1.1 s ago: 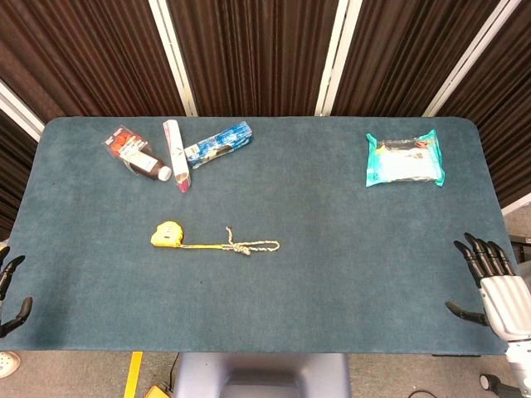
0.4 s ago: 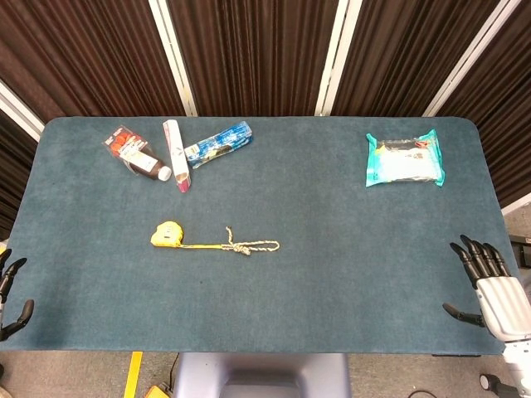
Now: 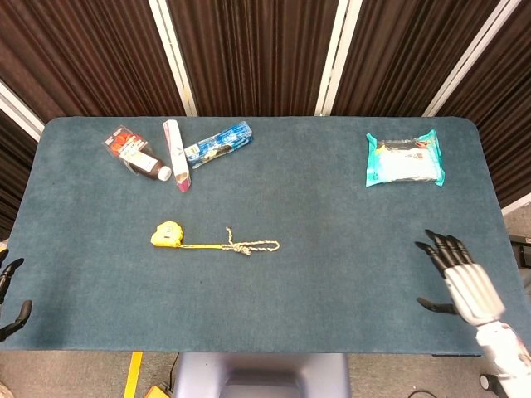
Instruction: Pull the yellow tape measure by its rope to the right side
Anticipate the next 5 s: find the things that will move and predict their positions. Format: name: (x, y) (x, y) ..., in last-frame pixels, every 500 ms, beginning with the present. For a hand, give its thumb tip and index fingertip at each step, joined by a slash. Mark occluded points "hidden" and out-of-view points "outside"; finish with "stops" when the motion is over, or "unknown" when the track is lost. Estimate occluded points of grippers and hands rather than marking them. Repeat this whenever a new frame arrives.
yellow tape measure: (171, 236) (171, 236) (171, 236) (171, 236) (171, 236) (171, 236) (171, 236) (172, 236) (179, 238) (204, 240) (245, 240)
knotted beige rope loop: (249, 245) (249, 245) (249, 245) (249, 245) (249, 245) (249, 245) (249, 245) (250, 247) (259, 240) (285, 231) (326, 223)
left robot hand: (28, 302)/(23, 260) (18, 301)/(10, 260) (12, 300)/(3, 259) (7, 302)/(0, 261) (2, 303)/(0, 261) (1, 303)/(0, 261) (0, 303)/(0, 262) (0, 303)/(0, 262) (0, 304)/(0, 262) (2, 303)/(0, 262) (6, 302)/(0, 261)
right robot hand: (417, 299)/(416, 243) (339, 274)/(324, 231) (295, 262)/(285, 241) (283, 258)/(276, 241) (270, 260)/(264, 245) (266, 260)/(261, 247) (270, 253)/(265, 246) (272, 251)/(269, 248) (283, 243)/(280, 239) (309, 231)/(307, 228) (352, 222)/(350, 218)

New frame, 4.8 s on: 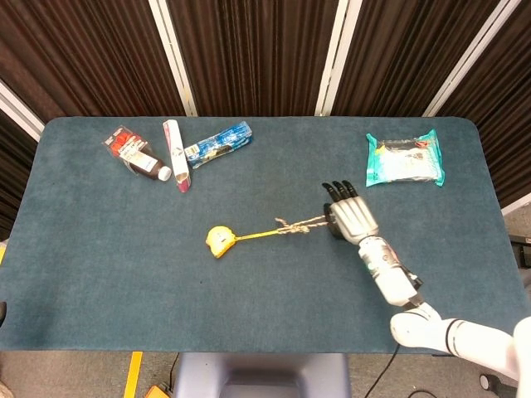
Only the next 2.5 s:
yellow tape measure: (224, 240) (275, 239) (339, 237) (379, 236) stops
knotted beige rope loop: (304, 225) (358, 221) (423, 216) (463, 218) (446, 255) (447, 260)
left robot hand: (3, 303)/(0, 261) (10, 302)/(0, 260) (13, 302)/(4, 260) (18, 301)/(10, 260) stops
right robot hand: (330, 224)/(328, 220) (385, 219)/(383, 215) (451, 215)/(451, 210) (489, 217)/(490, 211) (392, 237)/(395, 174) (371, 288)/(363, 228)

